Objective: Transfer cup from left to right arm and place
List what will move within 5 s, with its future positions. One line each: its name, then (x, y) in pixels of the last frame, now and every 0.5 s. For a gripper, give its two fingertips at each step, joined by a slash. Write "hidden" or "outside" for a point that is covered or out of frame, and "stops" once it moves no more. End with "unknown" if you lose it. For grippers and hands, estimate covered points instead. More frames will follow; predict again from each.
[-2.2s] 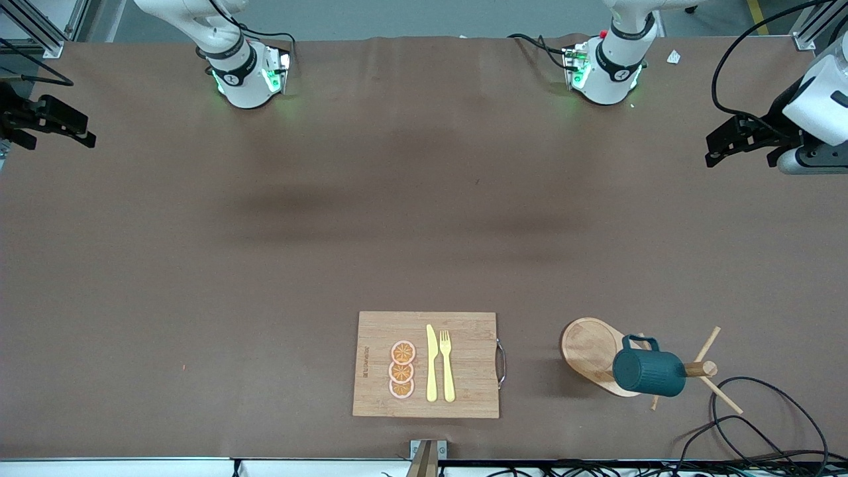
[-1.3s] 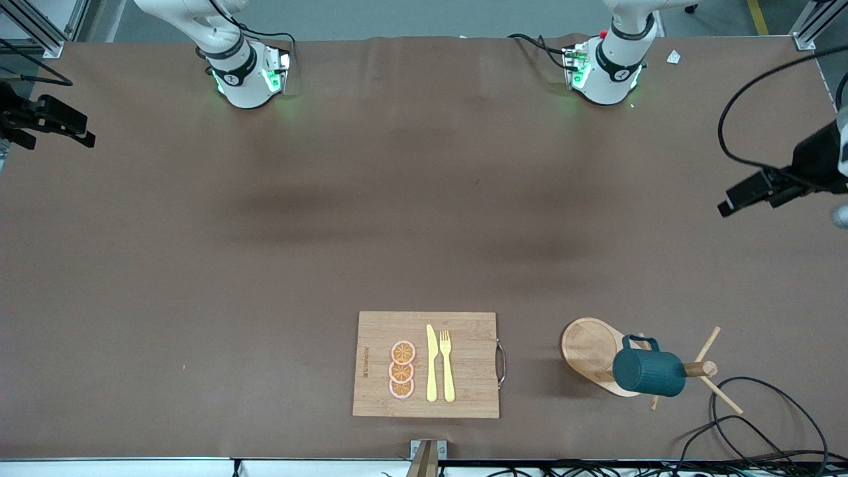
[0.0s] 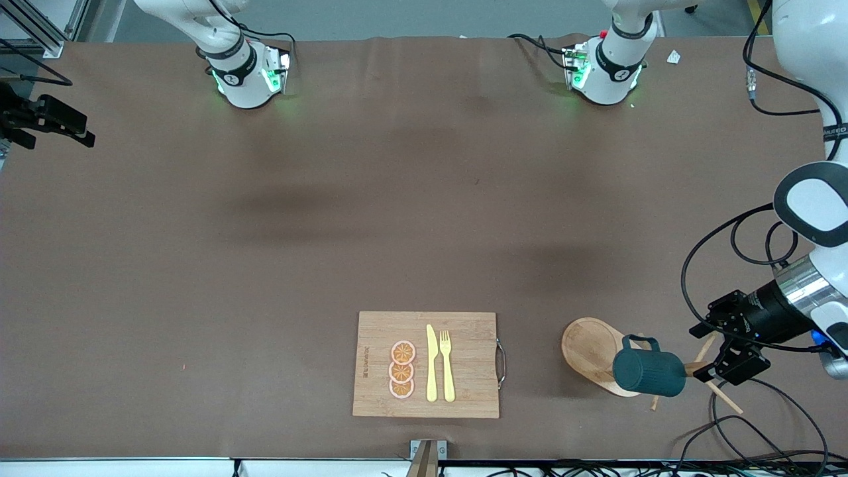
dark teal mug: (648, 370) (648, 370) (648, 370) (648, 373) (647, 376) (647, 379) (646, 382) (642, 384) (610, 371) (534, 338) (469, 300)
robot's left gripper: (699, 378)/(694, 337) (694, 387)/(685, 345) (683, 395)/(674, 354) (669, 400)/(657, 358) (664, 403)/(653, 362) (658, 403)/(647, 362) (655, 405)/(644, 368) (655, 407)/(642, 369) (632, 396)/(619, 355) (534, 360)/(535, 323) (447, 312)/(467, 286)

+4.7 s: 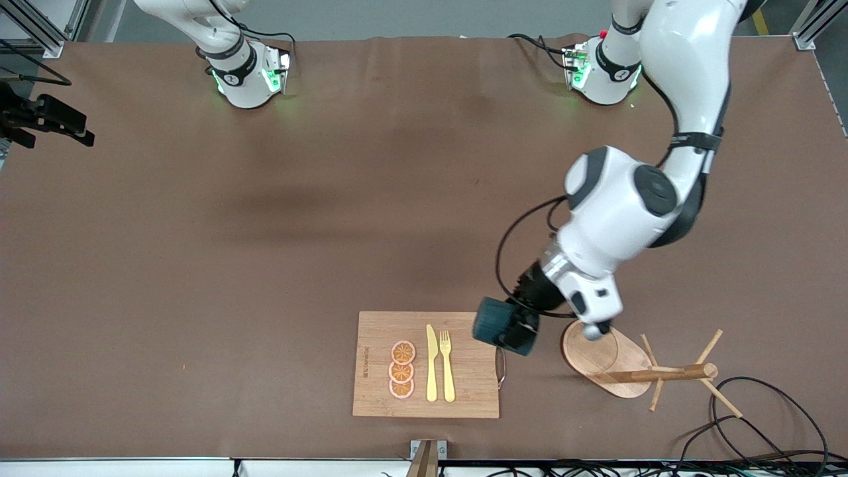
dark teal mug: (500, 323) (451, 286) (410, 252) (401, 240) (396, 248) stops
robot's left gripper: (497, 342)/(506, 308) (421, 294)/(446, 271) (385, 251)/(416, 237) (380, 242)/(411, 234) (379, 253)/(410, 250) (378, 249)/(408, 247) (382, 245)/(415, 243) (385, 224)/(418, 218) (395, 180)/(426, 165) (415, 146)/(447, 126) (440, 126)/(475, 102)
robot's right gripper: (36, 143)/(91, 141) (36, 143)/(91, 141) (36, 142)/(91, 140) (31, 141)/(87, 139) (25, 143)/(81, 142) (40, 163)/(94, 162) (60, 180)/(111, 180) (73, 206)/(122, 206) (120, 214)/(166, 222) (187, 216)/(227, 234) (247, 210)/(278, 237)

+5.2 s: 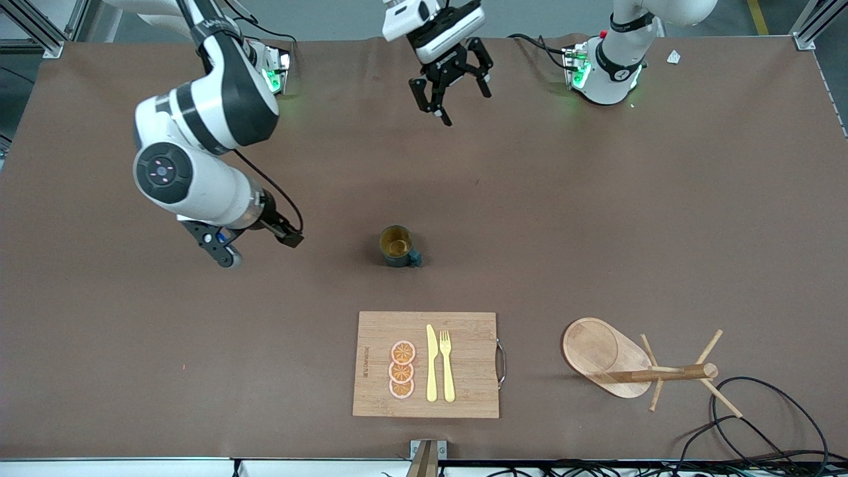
dark teal mug: (398, 246) (398, 246) (398, 246) (398, 246) (398, 246) (398, 246) (398, 246) (401, 244) (398, 240) (375, 235) (323, 229)
robot's left gripper: (451, 124)/(488, 98) (501, 141)/(541, 109) (578, 174)/(619, 138) (665, 206)/(712, 175) (661, 213)/(711, 191) (658, 203)/(710, 183) (697, 190)/(752, 179) (734, 179)/(794, 176) (741, 169)/(804, 172) stops
robot's right gripper: (269, 205)/(298, 235) (310, 203)/(331, 237) (338, 200)/(352, 237) (369, 193)/(374, 229) (394, 196)/(396, 230) (397, 201)/(398, 235) (401, 208)/(402, 233) (403, 222)/(403, 225) (396, 223)/(397, 226) (362, 221)/(363, 223) (305, 221)/(307, 222)

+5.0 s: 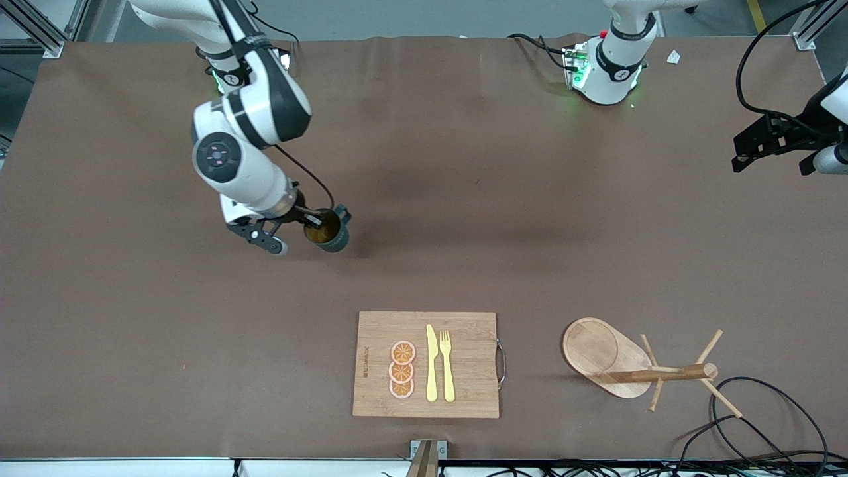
dark teal mug: (327, 229) (272, 227) (218, 224) (174, 226) (165, 234) (174, 248) (181, 255) (188, 252) (193, 248) stops
robot's left gripper: (736, 168)/(798, 171) (734, 168)/(796, 171) (725, 162)/(785, 166) (711, 156)/(770, 162) (703, 154)/(763, 161) stops
robot's right gripper: (310, 221)/(311, 222) (261, 221)/(263, 221) (191, 230)/(194, 230) (149, 236)/(151, 234) (146, 248)/(147, 246) (162, 261)/(162, 259) (171, 268)/(171, 266) (178, 265)/(178, 263) (184, 262)/(184, 259) (175, 273)/(182, 244) (143, 264)/(165, 229)

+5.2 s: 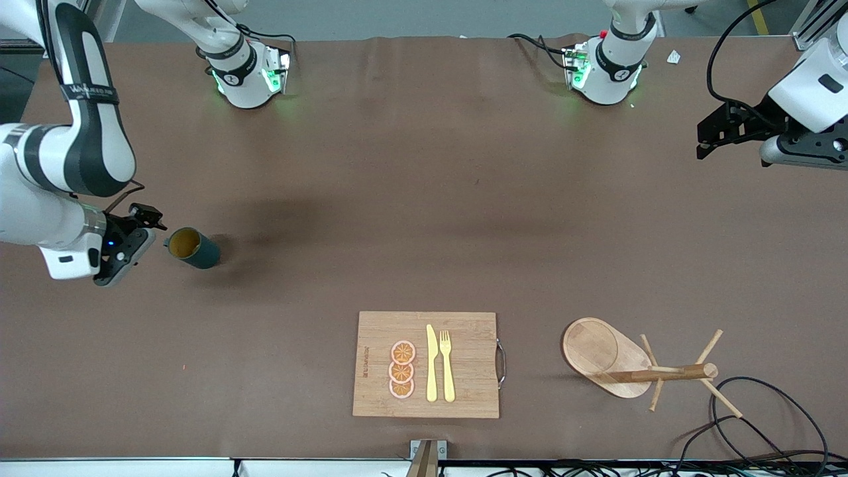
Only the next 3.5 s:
robot's right gripper: (133, 260)/(161, 228) (96, 236)/(137, 214) (67, 213)/(116, 200) (60, 197)/(110, 185) (49, 184)/(102, 177) (46, 164)/(99, 160) (45, 145)/(98, 142) (38, 138)/(92, 135)

